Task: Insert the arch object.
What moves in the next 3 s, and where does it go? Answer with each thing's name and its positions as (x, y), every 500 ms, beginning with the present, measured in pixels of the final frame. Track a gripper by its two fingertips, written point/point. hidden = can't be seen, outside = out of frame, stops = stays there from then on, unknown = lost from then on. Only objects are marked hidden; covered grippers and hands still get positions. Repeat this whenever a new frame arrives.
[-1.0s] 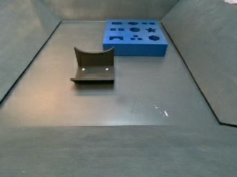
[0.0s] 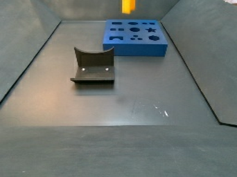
orange arch block: (129, 1) (127, 6) (123, 11) (119, 18) (117, 24) (117, 28) (117, 35)
robot gripper: outside outside (125, 6)/(122, 3) (120, 14)/(119, 11) (118, 20)/(117, 17) (117, 24)/(117, 21) (117, 30)/(117, 27)

